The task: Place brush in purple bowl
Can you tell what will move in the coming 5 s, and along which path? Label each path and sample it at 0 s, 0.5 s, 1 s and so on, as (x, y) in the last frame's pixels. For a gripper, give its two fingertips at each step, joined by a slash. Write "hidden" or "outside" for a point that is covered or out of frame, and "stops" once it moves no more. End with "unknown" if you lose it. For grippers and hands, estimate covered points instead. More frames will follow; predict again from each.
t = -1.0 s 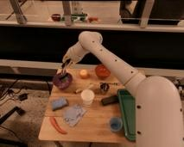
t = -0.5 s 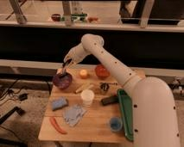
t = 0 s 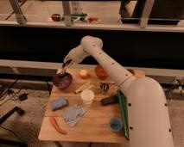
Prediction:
black-handled brush: (65, 69) (65, 70) (64, 71) (62, 71) (61, 71) (60, 72) (60, 72) (61, 71) (63, 71) stops
robot's right gripper: (66, 64)/(63, 61) (66, 67)/(63, 63) (65, 67)/(62, 64) (63, 67)/(60, 64) (62, 67)/(58, 65) (61, 69)/(57, 66) (61, 69)/(57, 66) (62, 68)/(59, 66) (64, 68)/(60, 65) stops

